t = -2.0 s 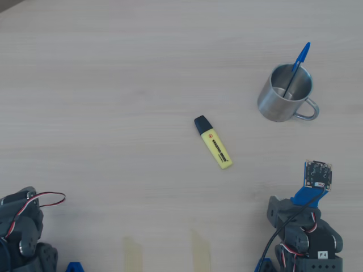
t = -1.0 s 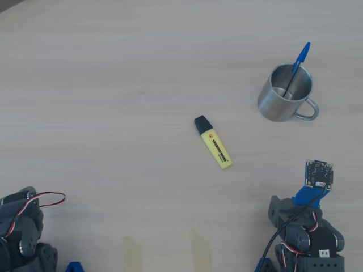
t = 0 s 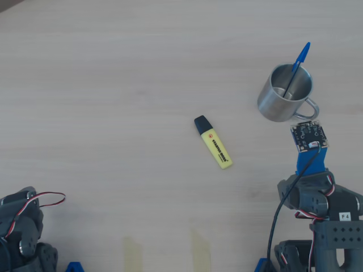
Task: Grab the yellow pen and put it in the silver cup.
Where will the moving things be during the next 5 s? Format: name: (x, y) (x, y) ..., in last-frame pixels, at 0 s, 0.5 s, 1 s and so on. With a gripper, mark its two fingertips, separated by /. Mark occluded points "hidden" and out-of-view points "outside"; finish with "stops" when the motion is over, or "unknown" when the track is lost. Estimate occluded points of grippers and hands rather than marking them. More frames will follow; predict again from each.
gripper: (285, 172)/(301, 183) (271, 153)/(291, 161) (246, 140)/(267, 145) (226, 130)/(247, 133) (211, 129)/(231, 133) (205, 131)/(225, 135) (205, 138)/(225, 143) (205, 143)/(224, 148) (203, 144)/(222, 149) (203, 143)/(221, 148) (202, 143)/(215, 147)

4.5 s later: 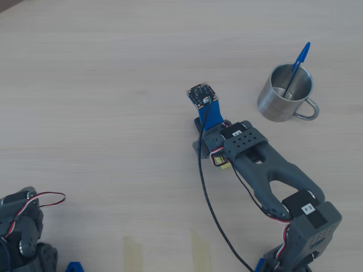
yellow highlighter with black cap: (213, 142) (213, 142) (214, 142) (214, 142) (214, 145) (214, 148) (214, 149) (215, 147) (215, 142) (213, 133) (210, 118)
gripper: (203, 143)/(221, 148) (202, 143)/(215, 147) (203, 143)/(215, 147) (204, 142)/(213, 146) (203, 142)/(213, 145) (205, 147)/(214, 150) (205, 147)/(214, 150) (204, 142)/(213, 145) (204, 139)/(213, 141) (202, 130)/(211, 133) (198, 112)/(207, 115)

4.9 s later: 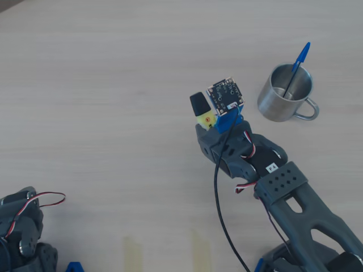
yellow highlighter with black cap: (210, 121) (210, 105) (213, 90) (228, 81) (248, 72) (268, 62) (286, 59) (297, 57) (302, 54) (310, 48) (313, 45)
gripper: (199, 116)/(207, 119) (199, 94)/(207, 96) (207, 82)/(213, 84) (225, 71)/(231, 74) (251, 58)/(256, 61) (268, 52)/(273, 55) (291, 46)/(295, 50) (301, 46)/(305, 50) (302, 42)/(306, 47) (308, 37)/(312, 42) (315, 29)/(319, 34)

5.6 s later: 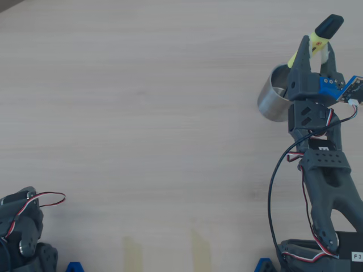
yellow highlighter with black cap: (315, 43) (310, 49) (305, 56) (300, 62) (298, 67) (296, 73) (295, 76) (293, 81) (291, 87) stops
gripper: (317, 31)/(320, 37) (312, 37)/(315, 42) (305, 45)/(308, 51) (300, 51)/(304, 57) (296, 58)/(300, 64) (292, 67)/(297, 73) (292, 67)/(297, 74) (292, 67)/(297, 74) (292, 67)/(299, 77) (293, 64)/(303, 78) (294, 62)/(303, 77)

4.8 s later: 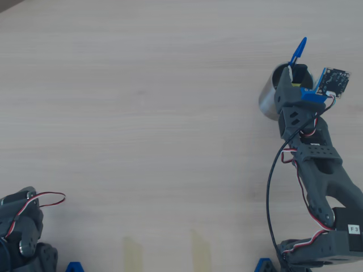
gripper: (294, 62)/(303, 77) (293, 62)/(301, 74) (289, 63)/(305, 81) (290, 59)/(306, 77) (288, 55)/(305, 71) (287, 67)/(304, 81) (290, 80)/(308, 93) (292, 94)/(309, 105) (291, 105)/(308, 115) (287, 115)/(304, 127) (286, 121)/(303, 134)

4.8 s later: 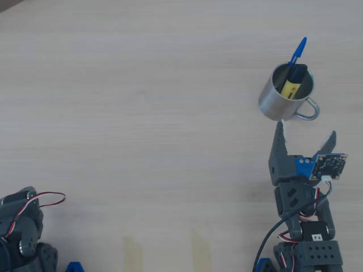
gripper: (287, 117)/(305, 129) (282, 131)/(300, 145) (278, 150)/(297, 167) (275, 170)/(295, 189) (274, 182)/(295, 202) (273, 195)/(295, 216) (273, 195)/(295, 215) (273, 194)/(278, 199) (273, 195)/(273, 195) stops

